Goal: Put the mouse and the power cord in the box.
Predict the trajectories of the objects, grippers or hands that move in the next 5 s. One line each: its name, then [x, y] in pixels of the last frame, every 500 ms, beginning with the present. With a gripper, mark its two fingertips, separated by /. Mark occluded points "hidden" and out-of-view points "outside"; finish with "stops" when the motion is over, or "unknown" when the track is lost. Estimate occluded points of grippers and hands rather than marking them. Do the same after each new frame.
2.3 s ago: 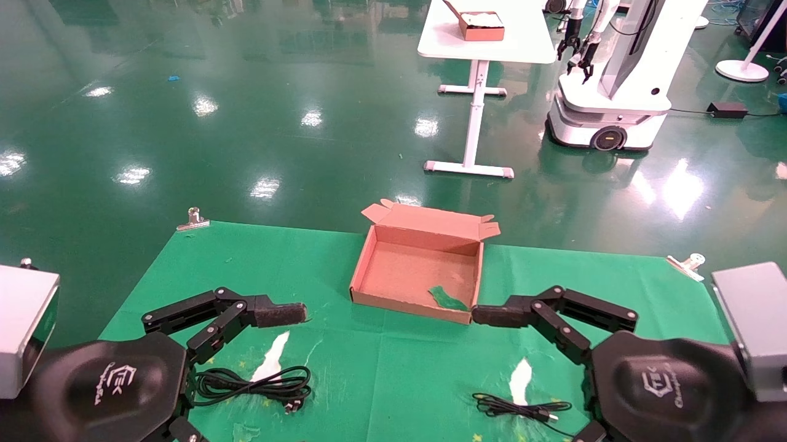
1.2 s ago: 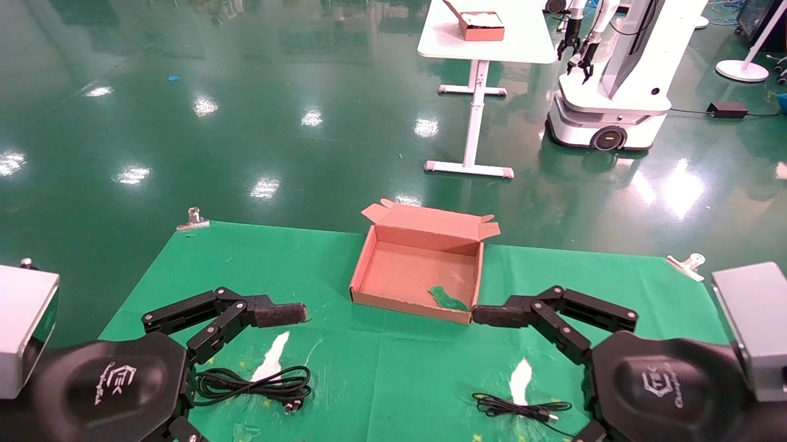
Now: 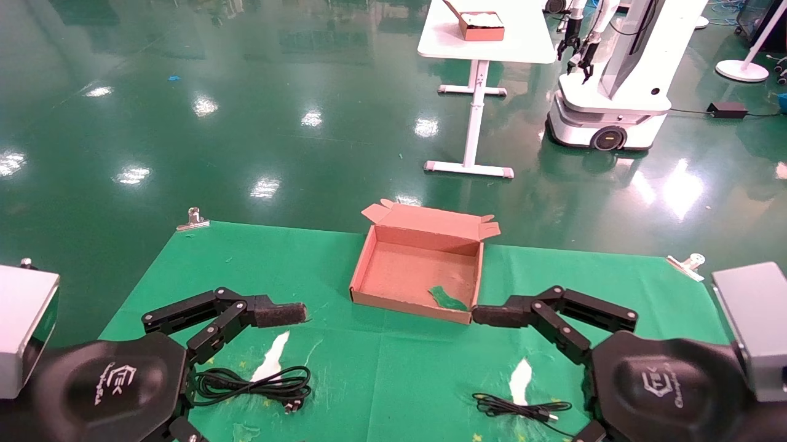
robot's left gripper: [296, 439]/[295, 330] [296, 439]/[295, 330] [296, 439]/[295, 330] outside/[296, 334] outside/[294, 371] outside/[269, 382] [234, 441]/[249, 376] outside/[226, 393] outside/[210, 387] outside/[197, 383] outside/[198, 392]
robot's right gripper: [480, 421]/[486, 316] [480, 421]/[486, 316] [480, 421]/[486, 316] [483, 425]/[489, 320] [510, 423]/[514, 342] [541, 400]/[540, 337] [552, 415]/[545, 350] [534, 434]/[523, 365] [515, 433]/[503, 365] outside/[491, 378] outside/[494, 386]

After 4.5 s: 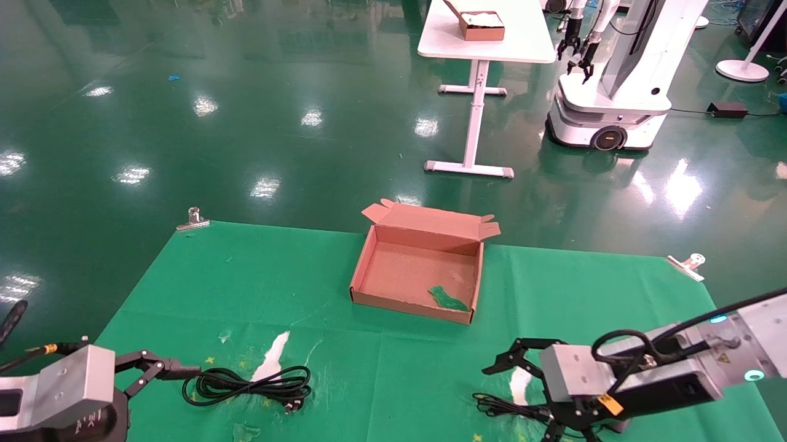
robot's left gripper: outside/[197, 383] outside/[198, 392] outside/[222, 399] outside/[255, 385] [254, 431]/[264, 378] [250, 410]/[256, 361] [245, 408]/[252, 359] [237, 421]/[247, 371] [240, 417]/[248, 373] [245, 406]/[249, 380] [248, 396]/[250, 386]
robot's right gripper: outside/[491, 378] outside/[494, 386] [524, 436]/[512, 375] [536, 421]/[526, 366] [544, 405]/[535, 353] [542, 410]/[535, 359] [546, 420]/[539, 368] [549, 419]/[543, 368] [546, 414]/[541, 372] [541, 403]/[538, 382] [539, 389]/[539, 382]

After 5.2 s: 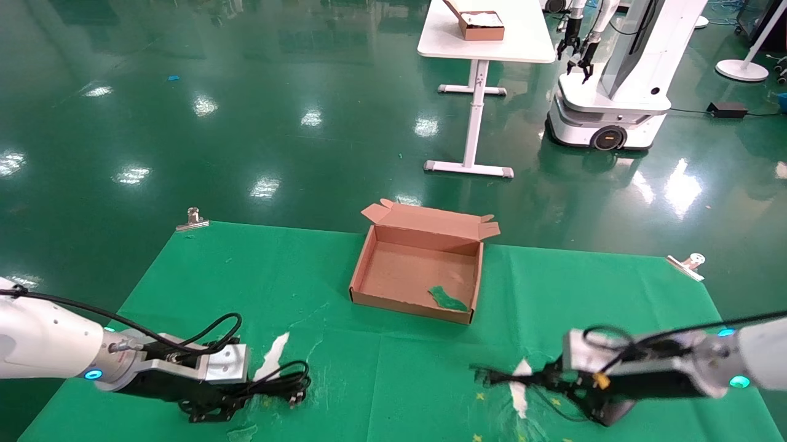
black coiled power cord: [247, 388] [293, 227] [326, 92] [304, 126] [336, 152] [433, 255] [437, 230] [426, 260] [424, 269] stops
black wired mouse: [611, 403] [529, 300] [448, 242] [429, 274] [432, 282] [429, 281] [429, 280] [424, 287] stops
robot's left gripper: [250, 383]/[251, 376] [282, 261]/[281, 254] [320, 124]/[317, 117] [308, 138]/[305, 132] [342, 167]/[340, 161] [416, 240]/[415, 233] [430, 237]/[428, 231] [430, 240]/[427, 231] [437, 281]/[426, 260] [429, 308]/[408, 270] [387, 336]/[366, 277]
robot's right gripper: [544, 365]/[544, 360] [553, 240]/[554, 235] [462, 183]/[464, 179] [449, 206]/[450, 203] [482, 195]/[486, 187] [585, 151]/[599, 126] [645, 179]/[664, 132] [646, 172]/[667, 116] [570, 206]/[589, 154] [509, 245]/[529, 190] [481, 293]/[499, 228]

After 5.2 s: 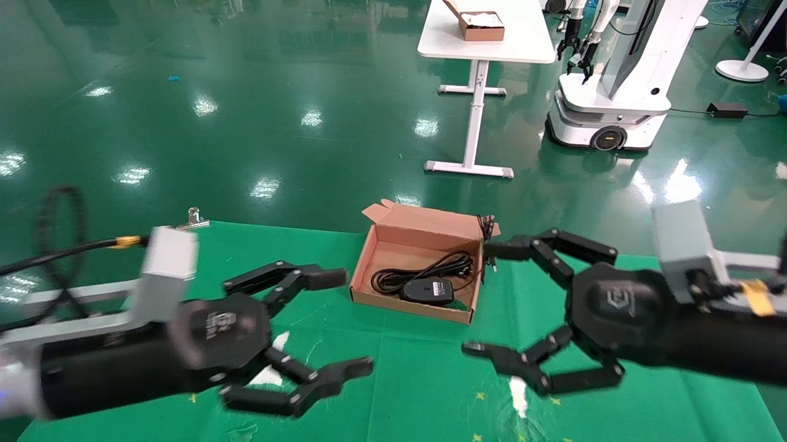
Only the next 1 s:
robot's left gripper: [360, 360]/[343, 287] outside/[294, 331] outside/[293, 332]
robot's right gripper: [477, 323]/[492, 250] [480, 426]/[486, 319] [481, 431]/[486, 322]

